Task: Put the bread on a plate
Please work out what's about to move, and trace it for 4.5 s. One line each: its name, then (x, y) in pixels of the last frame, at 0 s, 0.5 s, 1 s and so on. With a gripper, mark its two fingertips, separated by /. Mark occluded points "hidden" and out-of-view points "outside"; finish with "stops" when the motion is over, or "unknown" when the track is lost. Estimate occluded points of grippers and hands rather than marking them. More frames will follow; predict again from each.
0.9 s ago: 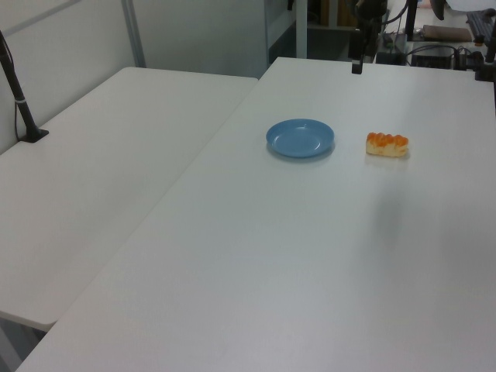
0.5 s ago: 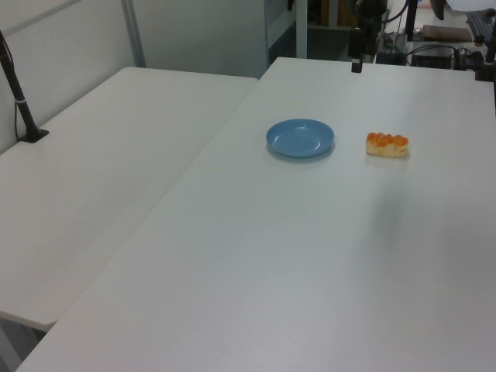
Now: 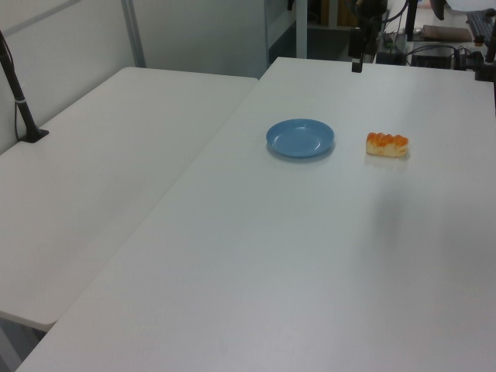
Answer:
small bread loaf: (387, 145) (387, 145) (387, 145) (387, 145) (379, 131) (359, 118) (324, 118) (302, 136) stops
gripper: (369, 55)/(357, 71) (381, 79)/(374, 96) (391, 123)/(388, 140) (391, 136)/(388, 152) (390, 143)/(388, 153) (364, 110)/(361, 120) (327, 112)/(323, 122) (307, 128)/(300, 140) (310, 107)/(300, 123) (347, 50)/(336, 66)

